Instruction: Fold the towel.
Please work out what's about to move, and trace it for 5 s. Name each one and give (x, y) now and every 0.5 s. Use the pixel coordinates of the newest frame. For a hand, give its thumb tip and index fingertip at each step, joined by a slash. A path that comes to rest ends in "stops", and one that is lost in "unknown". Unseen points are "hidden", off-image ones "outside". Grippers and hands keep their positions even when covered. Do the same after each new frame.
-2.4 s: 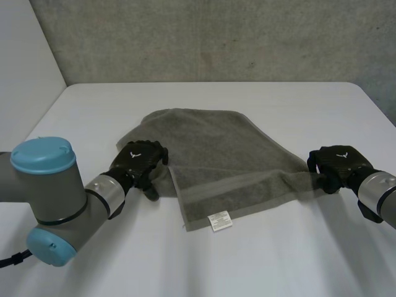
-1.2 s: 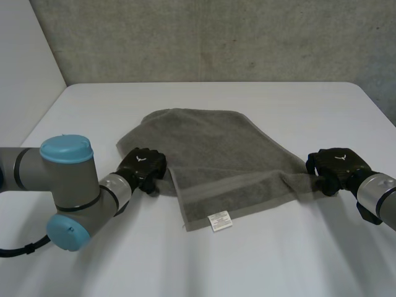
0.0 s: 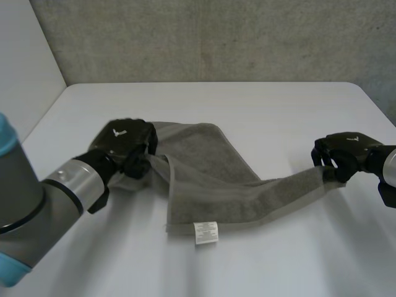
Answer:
grey towel: (207, 179) (249, 153) (244, 171) (241, 177) (237, 180) (231, 178) (225, 176) (225, 170) (236, 160) (229, 175) (210, 122)
left robot hand: (146, 167)/(152, 155) (235, 179)/(246, 162) (202, 177)/(212, 161) (211, 189)/(224, 150) (212, 200)/(228, 144) (186, 209)/(202, 161) (159, 217)/(176, 178) (140, 208)/(155, 179) (134, 172)/(141, 157) (121, 162)/(126, 152) (113, 161)/(118, 152)
right robot hand: (330, 177)/(319, 166) (363, 111)/(355, 100) (351, 130)/(343, 120) (337, 140)/(323, 110) (321, 150)/(303, 106) (302, 164)/(287, 130) (284, 177)/(271, 154) (281, 173)/(270, 156) (304, 141)/(292, 125) (315, 145)/(300, 132) (320, 152)/(303, 142)

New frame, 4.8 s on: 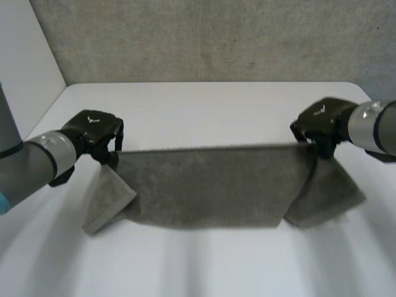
grey towel: (223, 187) (192, 25) (207, 144) (211, 145) (218, 145) (218, 148) (217, 163) (221, 178) (224, 179) (222, 171) (221, 168)
left robot hand: (113, 161)/(118, 152) outside (103, 186)/(108, 162) (102, 187)/(111, 166) (101, 178)/(108, 159) (81, 153)/(87, 138) (58, 146)/(63, 131) (67, 169)/(72, 157) (99, 161)/(106, 151) (112, 148)/(119, 136) (110, 147)/(120, 126)
right robot hand: (320, 152)/(303, 142) outside (290, 150)/(277, 134) (320, 152)/(309, 139) (339, 149)/(329, 138) (349, 149)/(337, 137) (369, 162)/(351, 151) (365, 174)/(347, 162) (335, 159)/(320, 147) (317, 150)/(306, 136) (319, 162)/(306, 141)

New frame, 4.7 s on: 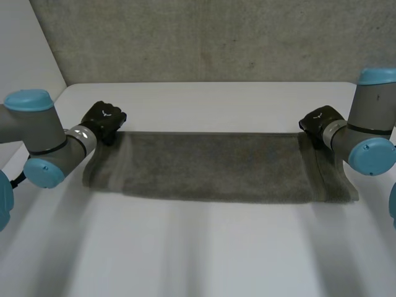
grey towel: (222, 166) (221, 169) (220, 171) (235, 169) (211, 170) (197, 172) (199, 173) (204, 176) (215, 180) (222, 184) (222, 184)
left robot hand: (111, 142)/(119, 129) (108, 151)/(121, 124) (105, 160)/(124, 119) (102, 158)/(121, 113) (101, 151)/(118, 104) (105, 153)/(122, 106) (120, 160)/(140, 112) (129, 166)/(150, 119) (128, 166)/(148, 118) (132, 162)/(153, 112) (158, 159)/(179, 108)
right robot hand: (315, 145)/(304, 132) (322, 173)/(307, 148) (329, 201)/(309, 163) (365, 158)/(355, 138) (219, 155)/(207, 140) (168, 192)/(148, 172) (248, 170)/(222, 128) (254, 204)/(239, 184) (216, 210)/(201, 193) (205, 200)/(184, 176) (239, 175)/(210, 131)

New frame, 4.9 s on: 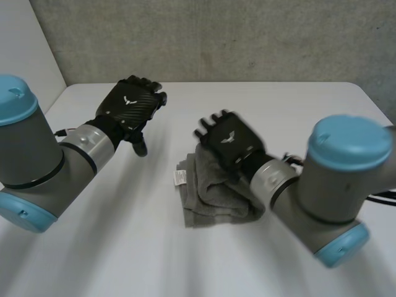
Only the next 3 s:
left robot hand: (142, 154)/(163, 103) (220, 179)/(241, 127) (206, 197)/(215, 152) (181, 218)/(191, 171) (169, 156)/(175, 99) (138, 132)/(138, 74) (119, 118)/(115, 59)
right robot hand: (230, 175)/(197, 132) (272, 175)/(262, 126) (263, 194)/(251, 147) (239, 199)/(220, 155) (271, 145)/(257, 88) (306, 124)/(301, 63) (327, 111)/(327, 47)

